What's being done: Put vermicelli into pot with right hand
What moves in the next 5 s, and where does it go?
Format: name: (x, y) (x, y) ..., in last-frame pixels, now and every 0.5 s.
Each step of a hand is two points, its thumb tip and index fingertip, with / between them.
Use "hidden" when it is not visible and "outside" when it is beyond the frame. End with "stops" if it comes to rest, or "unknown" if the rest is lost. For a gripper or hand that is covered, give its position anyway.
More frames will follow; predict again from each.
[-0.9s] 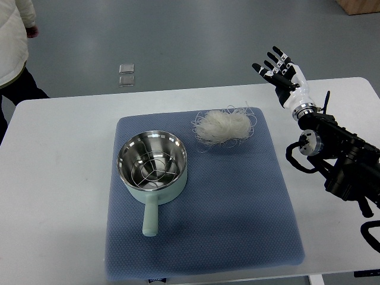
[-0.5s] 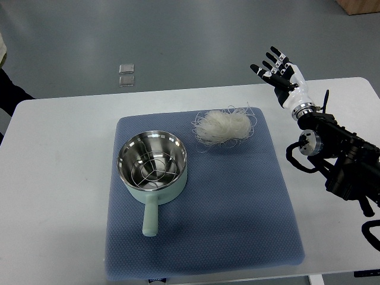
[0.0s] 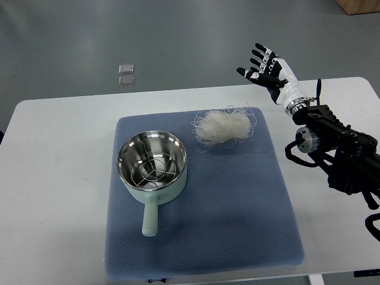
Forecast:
white vermicelli bundle: (224, 126) (224, 126) (224, 126) (224, 126) (227, 126) (221, 108) (182, 99) (157, 113) (148, 140) (150, 162) (150, 160)
right robot hand: (237, 70)/(256, 45) (218, 94)/(222, 56) (215, 118)/(202, 82) (222, 137)/(200, 105) (229, 136)/(214, 108) (222, 112)/(212, 89) (182, 101)/(170, 76) (159, 113)/(140, 88) (153, 136)/(125, 115) (155, 146)/(115, 114) (174, 91)/(159, 49)

